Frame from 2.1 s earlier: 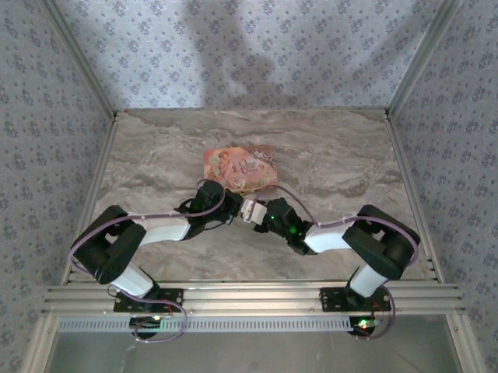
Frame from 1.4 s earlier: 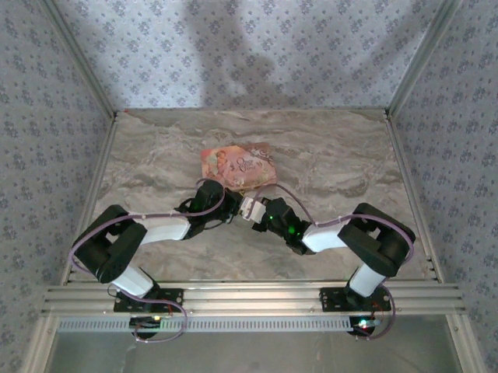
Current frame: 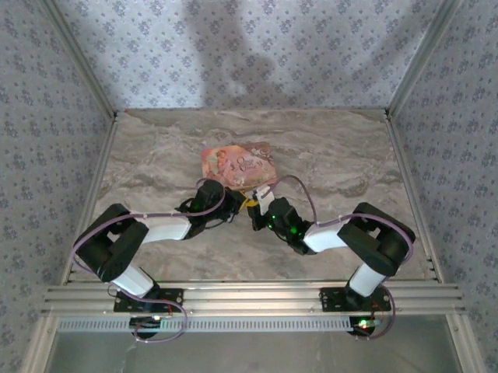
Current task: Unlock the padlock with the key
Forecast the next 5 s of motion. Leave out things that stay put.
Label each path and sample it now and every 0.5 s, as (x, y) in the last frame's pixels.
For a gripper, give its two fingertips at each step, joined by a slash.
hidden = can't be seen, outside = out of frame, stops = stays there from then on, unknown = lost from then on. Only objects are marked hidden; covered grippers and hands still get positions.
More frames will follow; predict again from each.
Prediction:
small metal key: hidden hidden hidden hidden (247, 203) (246, 203) (246, 203) (246, 203) (247, 204) (231, 204) (233, 204)
robot's left gripper: (246, 200)/(246, 199) (247, 205)/(250, 198) (238, 209)/(245, 197) (214, 188)/(224, 174) (219, 169)/(232, 158) (234, 169)/(248, 159) (236, 172)/(251, 162) (236, 172)/(250, 162) (236, 172)/(250, 162) (236, 172)/(250, 163) (237, 176)/(252, 167)
robot's right gripper: (249, 204)/(249, 203) (249, 204)/(249, 204) (249, 205)/(250, 205) (249, 205)/(249, 205) (247, 204)/(248, 204) (246, 204)/(247, 204) (247, 204)/(247, 204) (245, 204)/(245, 204) (246, 205)/(247, 205) (247, 206)/(253, 206) (251, 196)/(260, 194)

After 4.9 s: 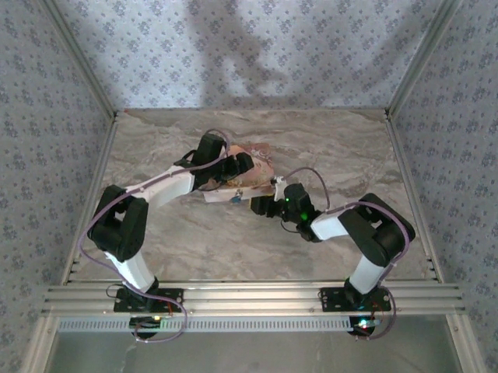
small metal key: (232, 204) (237, 205) (236, 206) hidden hidden hidden hidden (237, 210) stops
robot's right gripper: (250, 199)/(259, 198) (250, 188)/(259, 186) (247, 198)/(255, 193) (240, 199)/(247, 195) (238, 200)/(246, 195) (239, 198)/(244, 195) (239, 199)/(244, 196) (240, 201)/(244, 199) (241, 202)/(244, 200) stops

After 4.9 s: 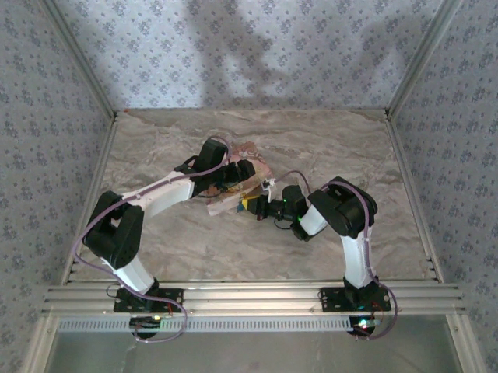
pink printed box: (236, 178) (236, 178) (237, 178) (230, 180) (228, 180) (228, 180) (225, 180) (223, 181) stops
small blue padlock: (241, 207) (244, 206) (245, 205) (246, 203) (247, 201) (248, 200) (250, 192) (255, 187) (268, 193) (283, 214) (292, 232)
small metal key: (238, 213) (242, 213) (243, 212) (243, 209) (244, 208) (245, 207) (250, 198) (253, 194) (266, 199) (283, 221) (292, 239)
robot's left gripper: (237, 182)/(253, 173) (238, 182)/(253, 173) (239, 182)/(254, 173) (240, 184)/(255, 173) (240, 184)/(255, 173) (240, 184)/(255, 174) (239, 184)/(255, 174) (233, 185)/(248, 174) (227, 186)/(244, 176) (212, 170)/(231, 163) (188, 172)/(211, 164)
robot's right gripper: (244, 200)/(244, 200) (247, 199)/(247, 199) (249, 198)/(249, 198) (251, 195)/(251, 196) (252, 194)/(252, 194) (253, 192)/(253, 192) (255, 185)/(255, 185) (260, 180)/(261, 180) (271, 186)/(271, 186) (285, 208)/(286, 208) (293, 226)/(294, 226)

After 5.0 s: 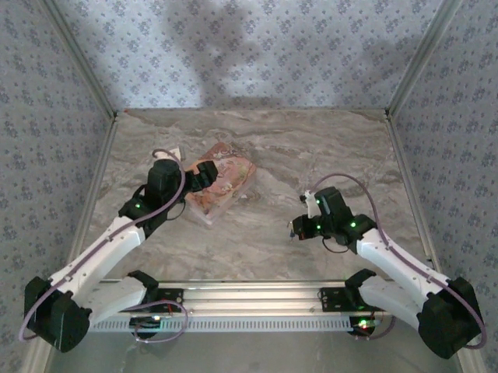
robot's left gripper: (189, 172)/(212, 165) (186, 171)/(209, 164) (186, 172)/(209, 164) (186, 172)/(209, 165) (185, 172)/(208, 165) (177, 163)/(203, 156) (156, 156)/(185, 151) (149, 169)/(179, 165) (148, 171)/(178, 166) (148, 171)/(178, 166) (133, 181)/(163, 176)
robot's right gripper: (293, 225)/(294, 225) (294, 232)/(294, 232) (290, 232)/(291, 232) (289, 232)/(290, 232) (287, 227)/(293, 226) (300, 198)/(313, 196) (327, 172)/(356, 175) (339, 181)/(367, 185) (334, 178)/(360, 180) (330, 178)/(356, 179) (330, 178)/(356, 179)

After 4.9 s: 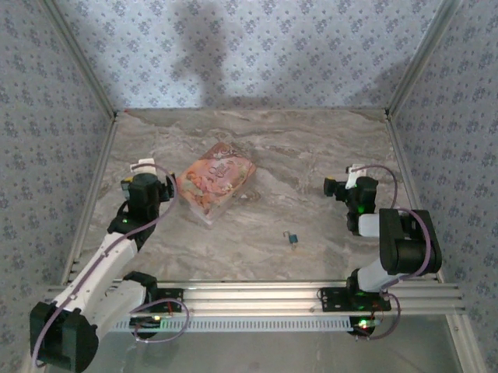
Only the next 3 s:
robot's left gripper: (135, 179)/(166, 174) (126, 195)/(155, 188) (134, 197)/(162, 192) (141, 184)/(168, 181) (141, 182)/(167, 180) (140, 178)/(166, 176) (140, 178)/(166, 176)

